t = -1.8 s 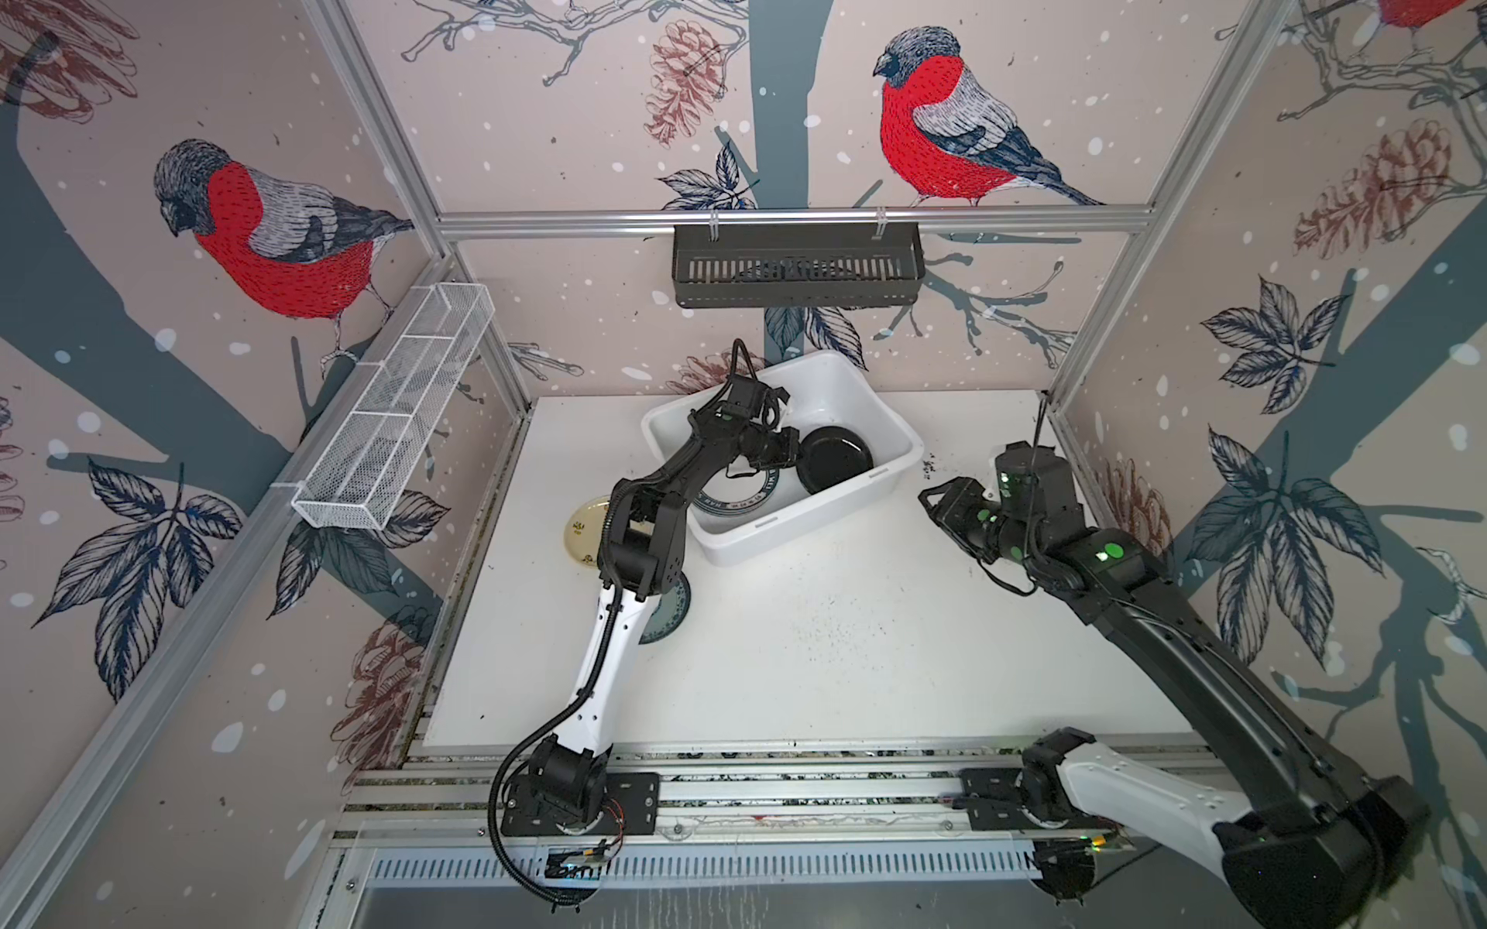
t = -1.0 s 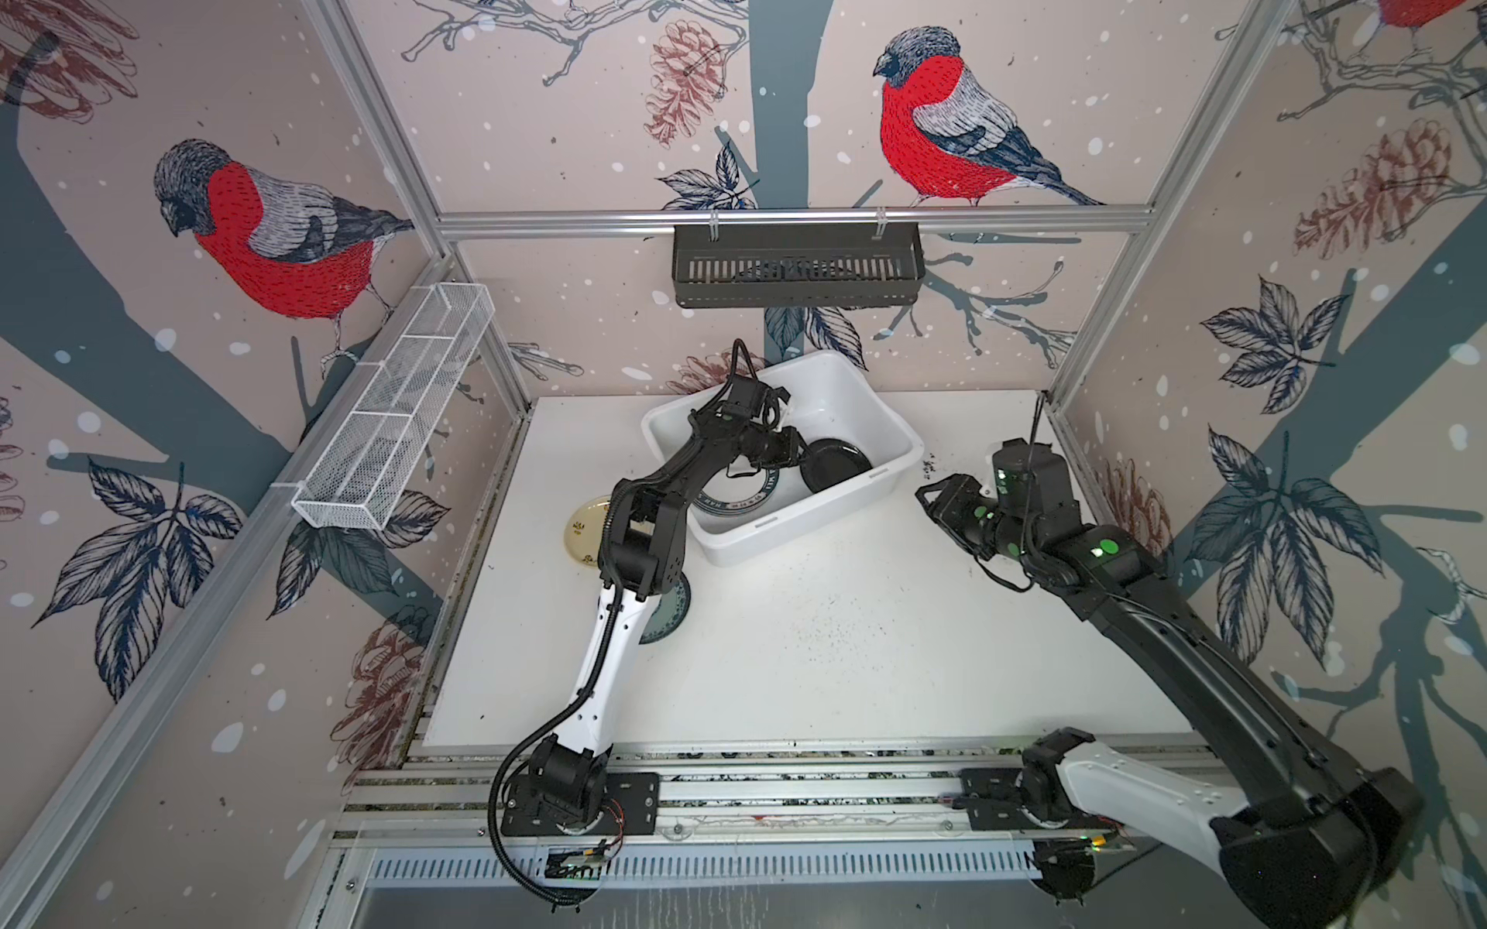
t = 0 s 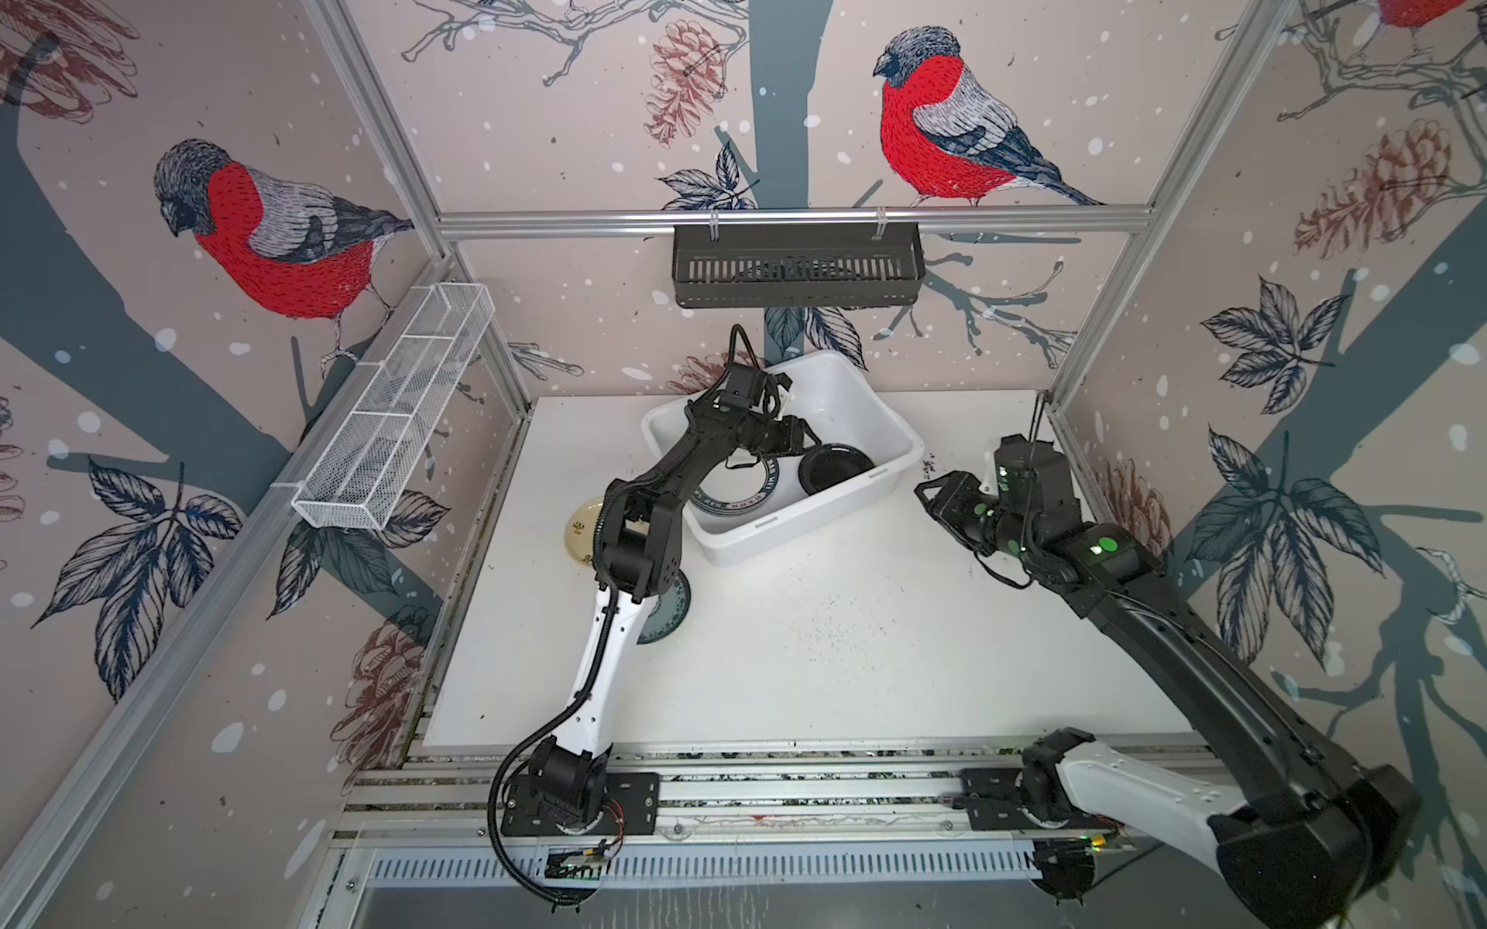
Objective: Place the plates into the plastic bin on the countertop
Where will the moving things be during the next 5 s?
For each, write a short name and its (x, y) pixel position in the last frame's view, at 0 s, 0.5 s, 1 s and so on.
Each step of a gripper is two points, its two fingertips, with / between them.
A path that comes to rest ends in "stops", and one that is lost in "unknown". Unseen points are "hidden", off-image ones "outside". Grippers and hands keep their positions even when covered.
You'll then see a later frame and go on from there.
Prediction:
teal patterned plate: (644, 599) (644, 599) (644, 599) (644, 599) (644, 599) (644, 599) (645, 599) (654, 599) (668, 599) stops
robot's left gripper: (801, 445)/(821, 443) (758, 415)/(783, 418) (665, 450)/(696, 451) (606, 524)/(631, 513) (600, 571)/(624, 554) (596, 588)/(618, 571) (600, 597)/(618, 582) (613, 597)/(626, 587) (627, 598)/(639, 590) stops

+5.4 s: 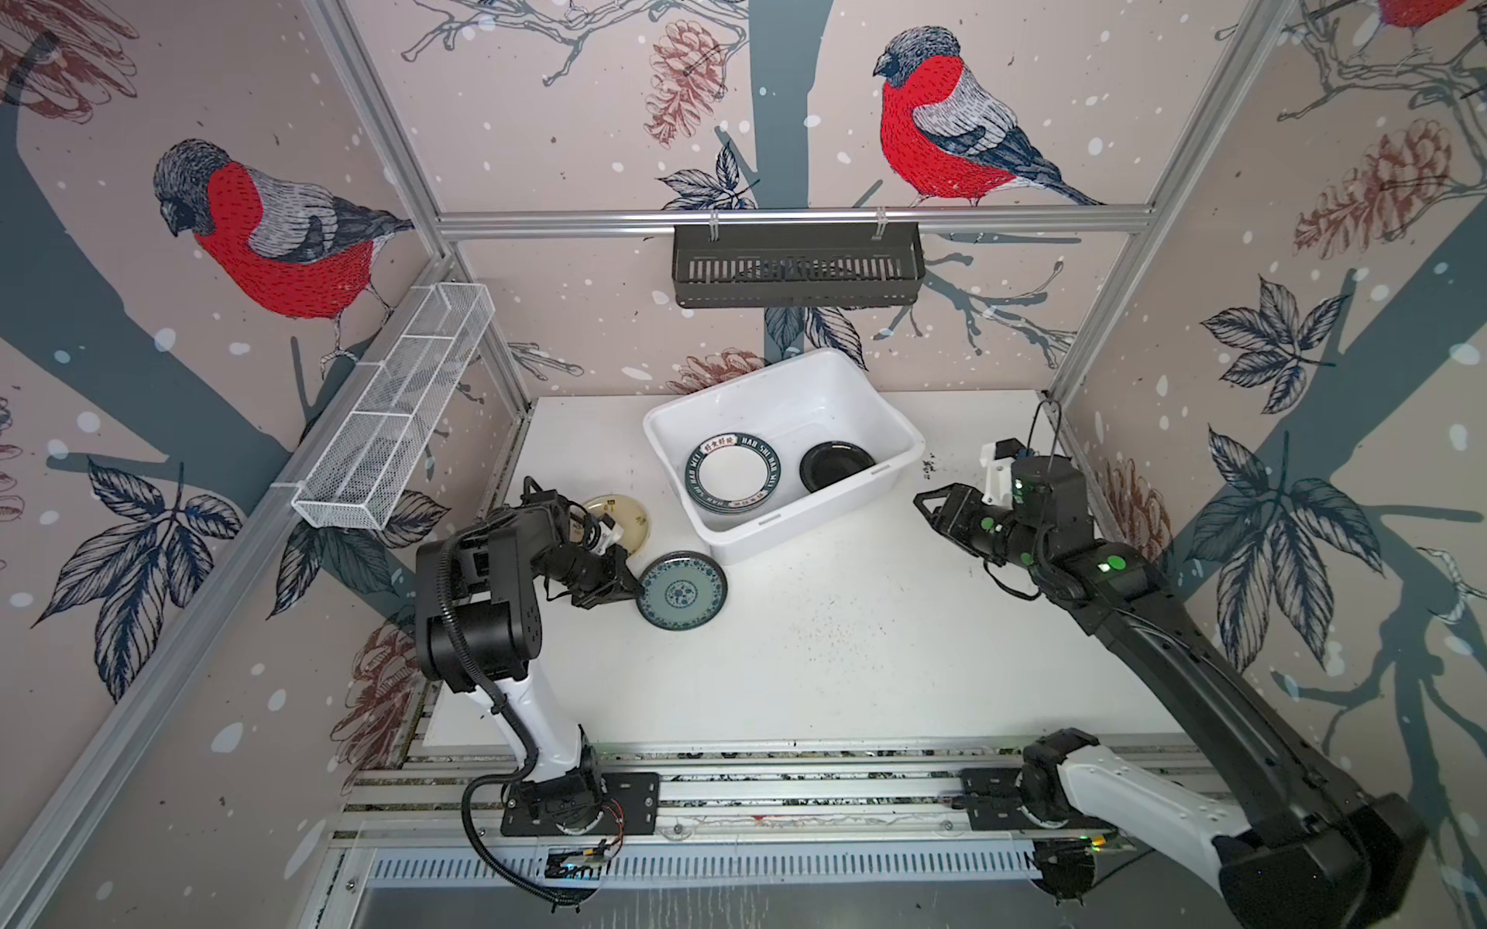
teal patterned plate: (681, 590) (676, 584) (665, 576) (647, 565) (627, 539) (608, 487) (649, 445) (734, 396) (780, 397) (809, 410) (827, 432)
robot's left gripper: (641, 594)/(643, 593) (637, 587)/(639, 586) (626, 579)/(628, 578) (605, 571)/(608, 569) (584, 544)/(587, 542) (561, 492)/(564, 491) (600, 455)/(603, 455) (691, 386)/(694, 386) (759, 397)/(761, 397) (773, 405)/(775, 405) (790, 424)/(792, 424)
robot's right gripper: (915, 499)/(930, 510) (912, 493)/(928, 505) (913, 492)/(928, 503) (912, 490)/(928, 500) (909, 485)/(924, 495) (908, 482)/(923, 492) (910, 477)/(924, 487) (924, 469)/(939, 480) (938, 467)/(953, 480) stops

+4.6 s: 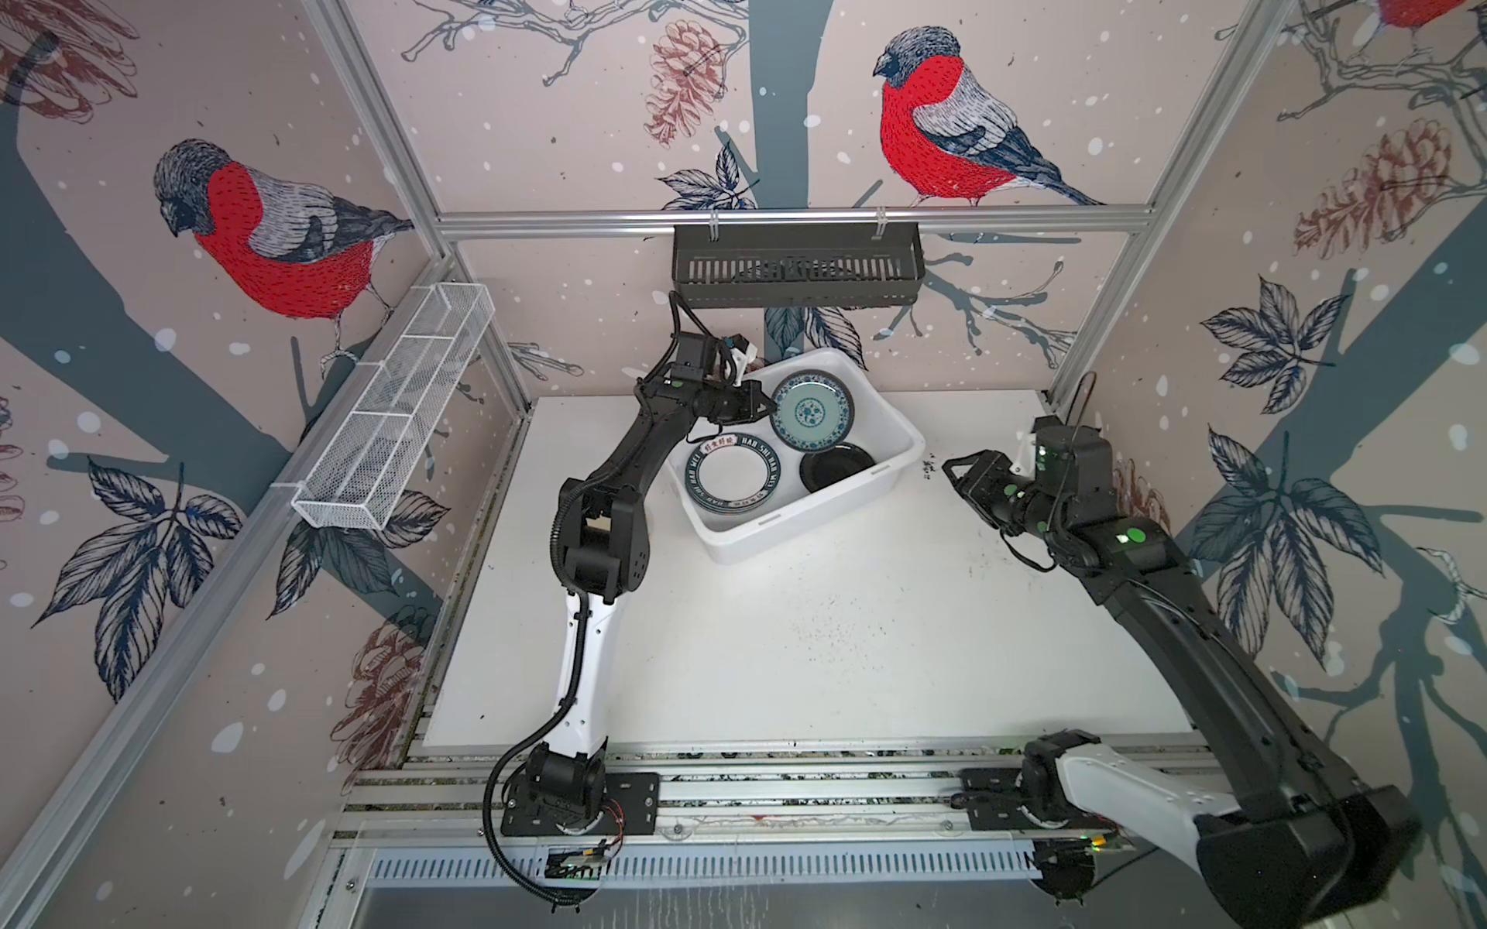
teal patterned plate: (811, 411) (829, 435) (835, 449) (837, 454) (838, 457) stops
robot's left gripper: (774, 407)/(776, 406) (791, 429)/(793, 429) (800, 444)/(802, 444) (803, 450)/(805, 449) (807, 452)/(809, 451) (808, 452)/(812, 452) (809, 455)/(817, 455) (809, 457)/(824, 457) stops

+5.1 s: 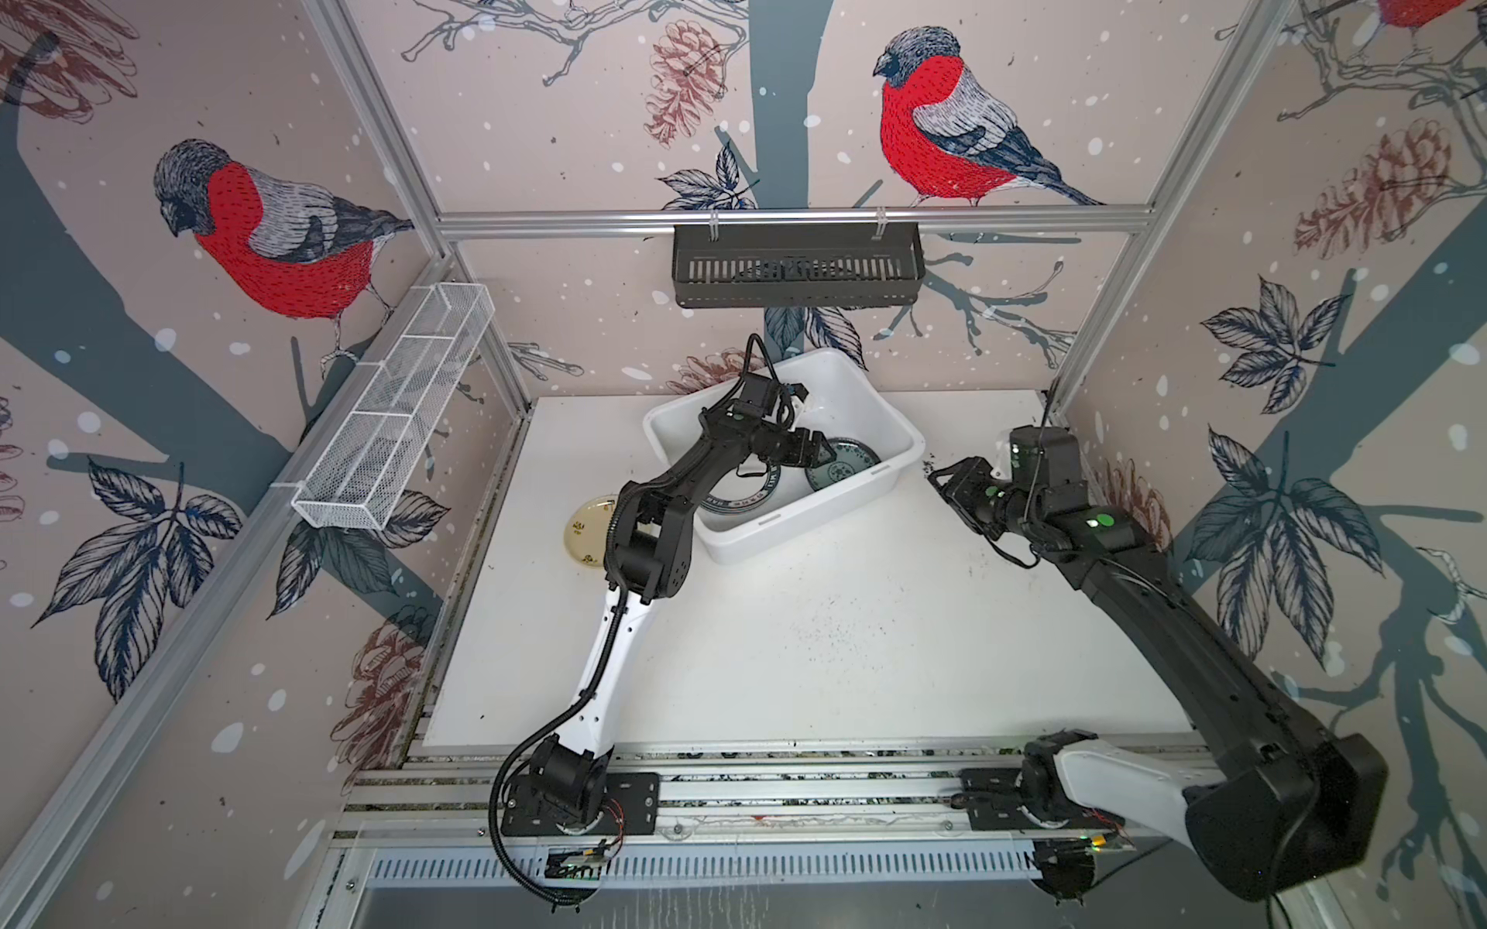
robot's left gripper: (806, 455)/(836, 456) (803, 414)/(834, 419) (733, 416)/(765, 422) (626, 442)/(661, 440) (575, 492)/(612, 482) (538, 518)/(577, 505) (535, 520)/(570, 511) (537, 538)/(570, 529) (553, 534)/(588, 529) stops

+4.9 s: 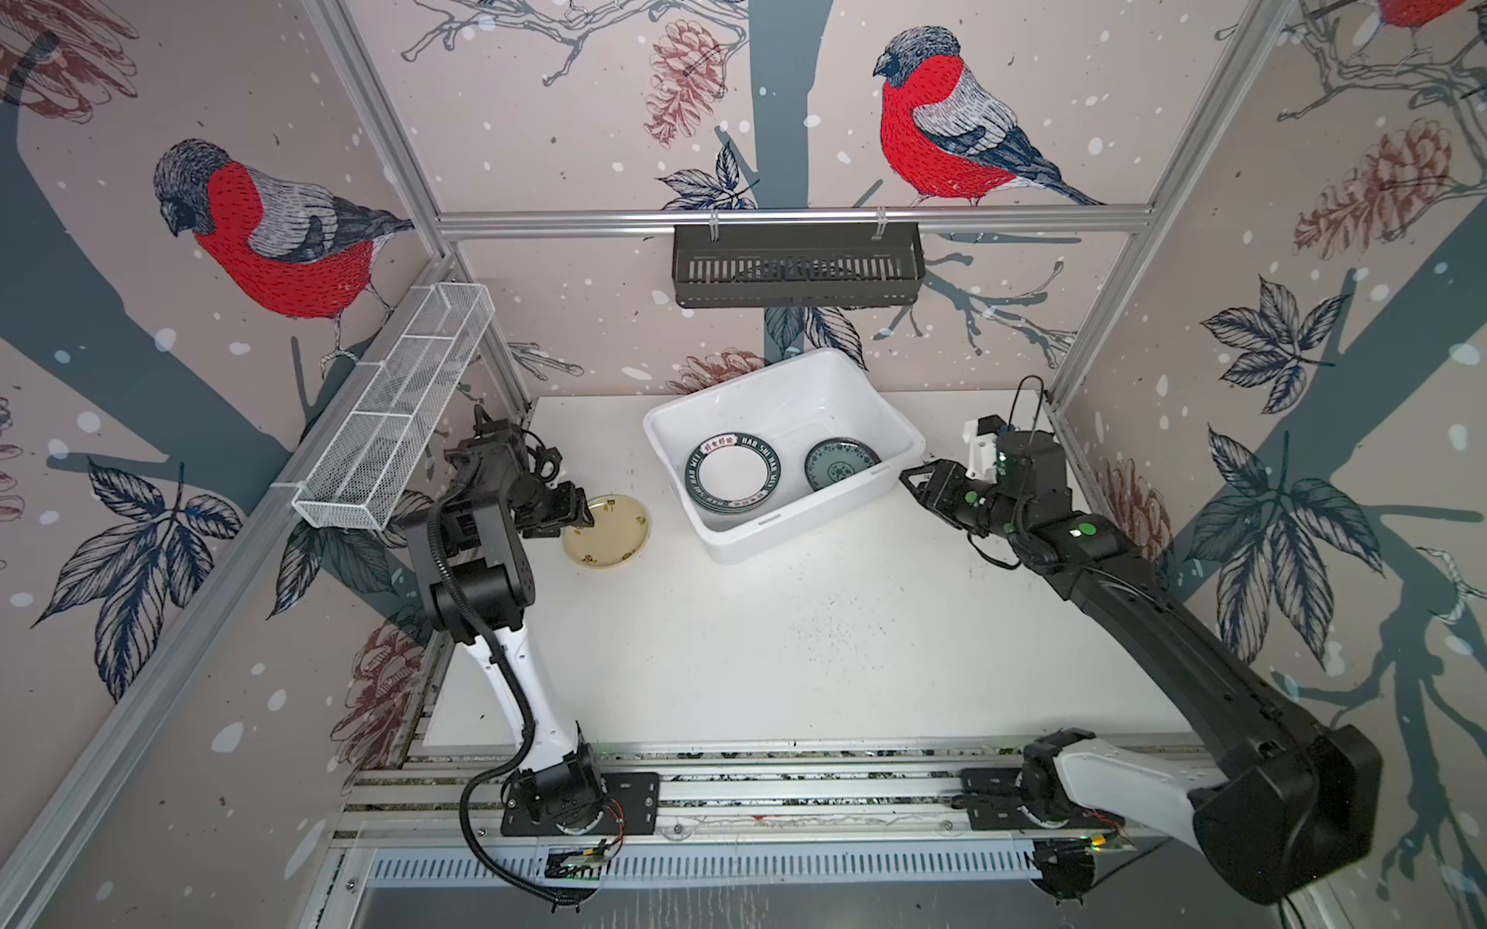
cream yellow plate: (604, 530) (602, 530) (599, 532) (601, 531) (602, 530) (614, 528) (625, 525) (632, 525) (627, 518) (624, 501) (615, 479)
robot's left gripper: (561, 533)/(592, 524) (570, 544)/(596, 534) (559, 536)/(591, 525) (555, 544)/(586, 533) (563, 552)/(589, 542) (579, 553)/(596, 544) (590, 550)/(599, 545) (597, 544)/(599, 543) (590, 533)/(592, 531) (580, 511)/(582, 510) (574, 490)/(577, 489)
robot's right gripper: (902, 475)/(916, 485) (904, 477)/(918, 487) (904, 478)/(918, 488) (906, 482)/(919, 492) (906, 482)/(920, 493) (904, 472)/(917, 482) (896, 464)/(910, 474) (888, 460)/(902, 471) (879, 458)/(894, 468) stops

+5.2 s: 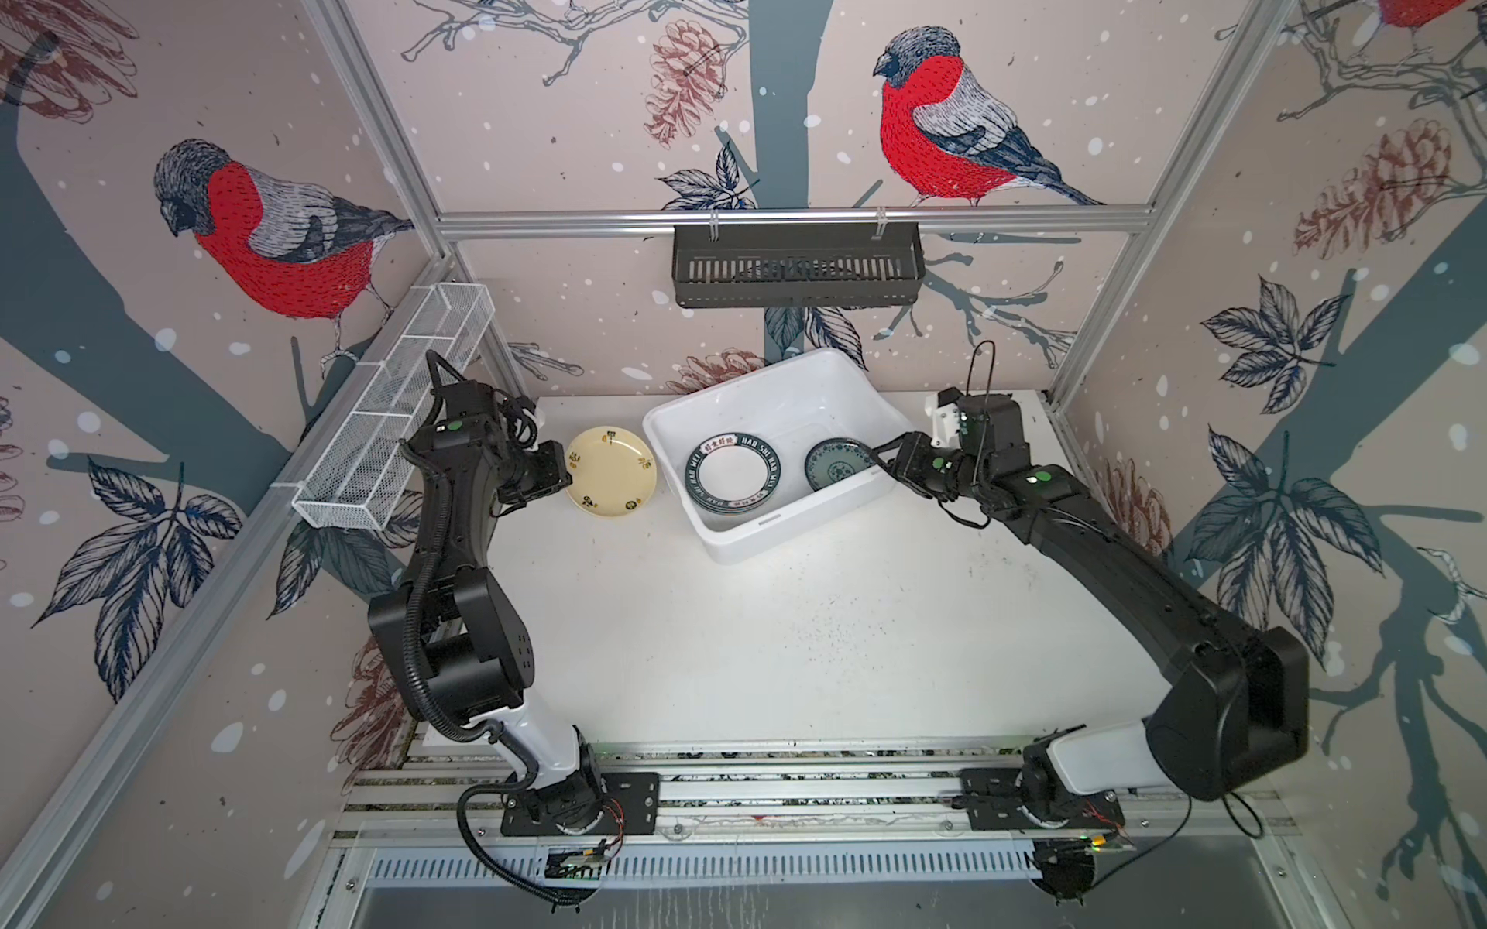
cream yellow plate: (611, 471) (627, 444) (644, 417) (701, 410) (774, 424) (803, 436) (818, 442) (836, 445) (846, 451) stops
robot's left gripper: (568, 481)/(571, 480) (554, 450)/(557, 450) (574, 423)/(577, 423) (665, 404)/(668, 404) (744, 421)/(746, 421) (764, 438)/(766, 438) (782, 440)/(784, 440) (801, 443)/(803, 443) (811, 450)/(813, 450) stops
robot's right gripper: (873, 452)/(886, 462) (870, 444)/(883, 453) (874, 440)/(887, 449) (908, 423)/(921, 435) (921, 430)/(934, 442) (933, 446)/(947, 458) (931, 447)/(944, 460) (922, 444)/(936, 457) stops

